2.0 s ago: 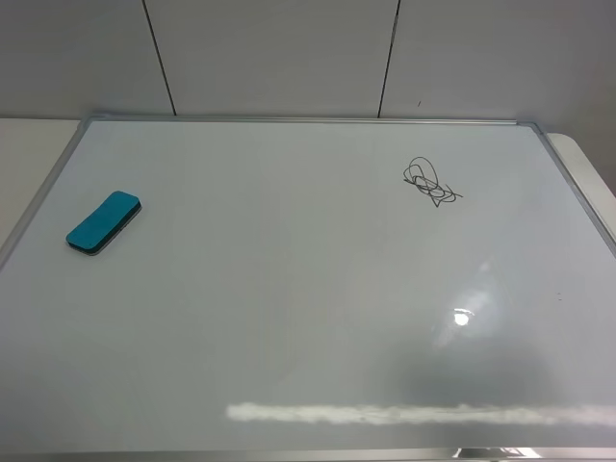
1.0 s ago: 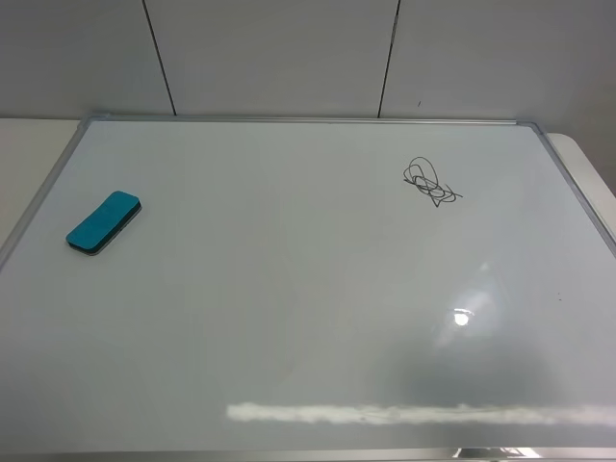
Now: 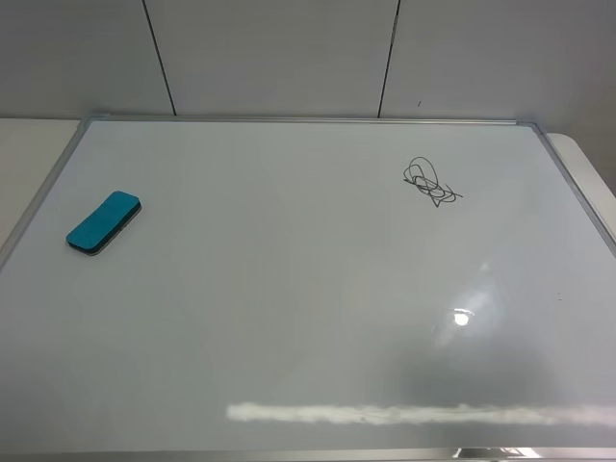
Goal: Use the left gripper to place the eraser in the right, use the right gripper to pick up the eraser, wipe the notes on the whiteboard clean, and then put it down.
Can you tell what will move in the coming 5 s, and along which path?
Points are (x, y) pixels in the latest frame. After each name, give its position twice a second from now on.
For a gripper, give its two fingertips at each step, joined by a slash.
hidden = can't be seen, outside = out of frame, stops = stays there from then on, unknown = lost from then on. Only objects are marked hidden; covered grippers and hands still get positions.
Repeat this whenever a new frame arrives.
teal whiteboard eraser: (104, 222) (104, 222) (104, 222) (111, 221) (118, 219) (157, 226) (238, 242) (318, 259) (397, 275) (435, 284) (433, 282)
left gripper: outside (29, 176)/(0, 159) (92, 206)/(56, 189) (107, 212)/(76, 197) (121, 218)/(96, 204) (165, 229)/(143, 216) (246, 247)/(224, 232) (325, 264)/(306, 247) (405, 281)/(387, 261) (445, 289)/(426, 267) (459, 280)/(423, 260)

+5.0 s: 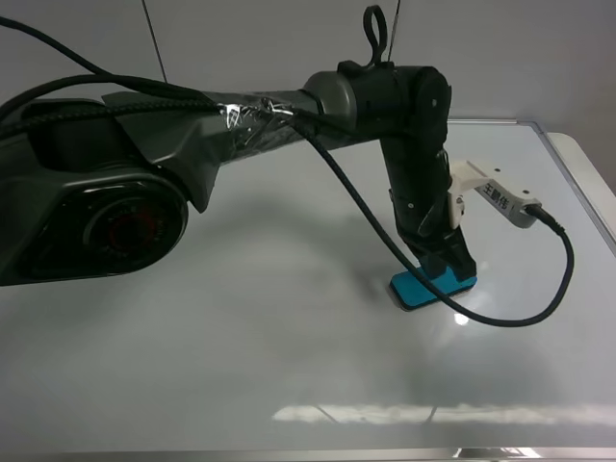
left gripper: (459, 280)/(423, 260) (454, 254)/(411, 203) (437, 226)/(388, 176) (381, 131)/(329, 95) outside outside outside outside outside outside outside

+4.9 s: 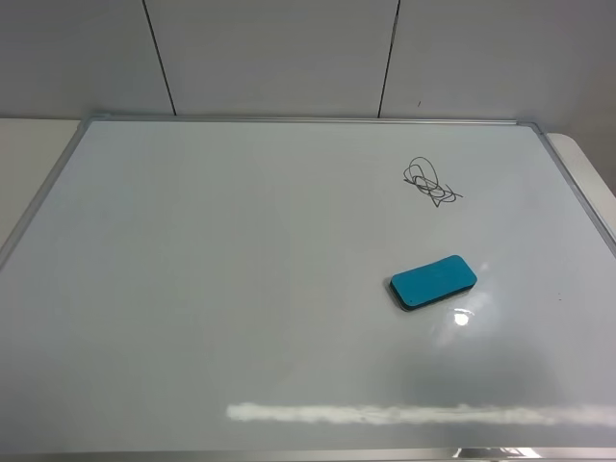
right gripper: outside outside outside outside outside outside (585, 273)/(614, 217) (480, 240)/(480, 168) (441, 264)/(407, 192) (462, 279)/(415, 210) (468, 287)/(423, 220)

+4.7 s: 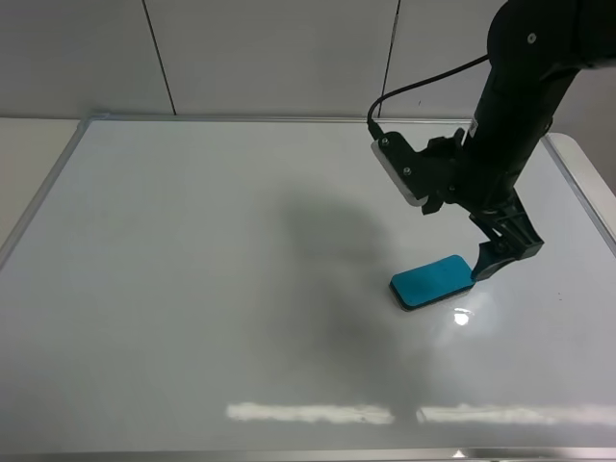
teal whiteboard eraser: (433, 282) (433, 282) (433, 282) (433, 282) (433, 280) (434, 274) (435, 245) (430, 199) (417, 208) (425, 198) (455, 176)
right gripper: (474, 280)/(424, 213) (464, 293)/(423, 226) (454, 306)/(421, 238) (444, 312)/(416, 244) (439, 306)/(417, 250) (432, 293)/(420, 256) (426, 260)/(430, 229) (414, 205)/(441, 190) (400, 209)/(433, 201) (408, 198)/(441, 193) (438, 175)/(470, 173)

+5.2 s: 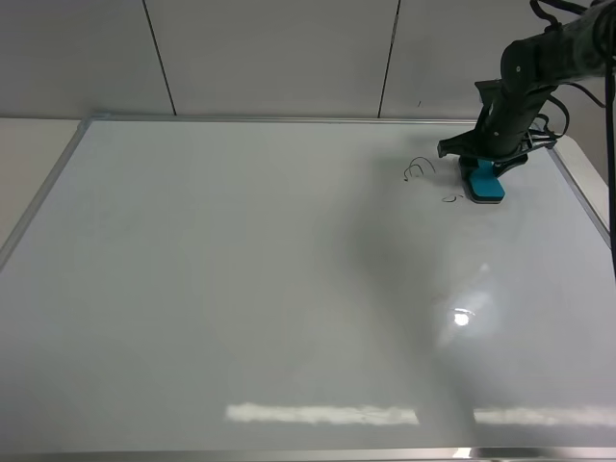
teal whiteboard eraser: (480, 176) (406, 183) (390, 180) (399, 162) (446, 156) (399, 168) (369, 182) (367, 194) (412, 199) (459, 204) (496, 230)
right gripper: (464, 174)/(497, 173) (391, 183)/(423, 177) (374, 181)/(405, 175) (384, 162)/(415, 159) (430, 155)/(461, 153) (384, 169)/(414, 162) (354, 185)/(384, 177) (351, 199)/(382, 188) (396, 202)/(428, 194) (442, 206)/(476, 200) (477, 231)/(514, 226)

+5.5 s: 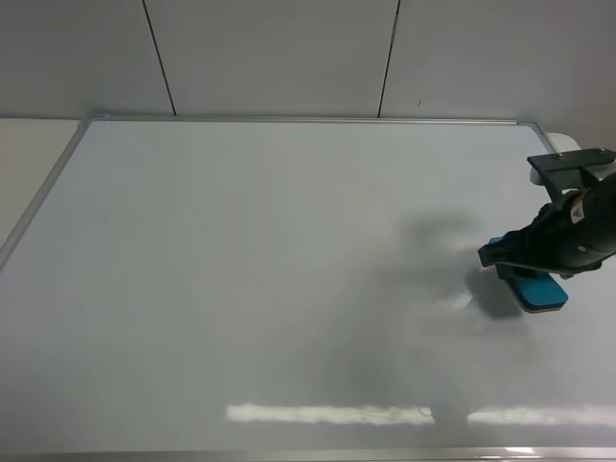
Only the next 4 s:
teal whiteboard eraser: (528, 273) (544, 299) (536, 301) (527, 302) stops
right gripper: (504, 276)/(545, 269) (519, 299)/(563, 291) (511, 298)/(560, 289) (502, 296)/(557, 287) outside outside outside outside outside

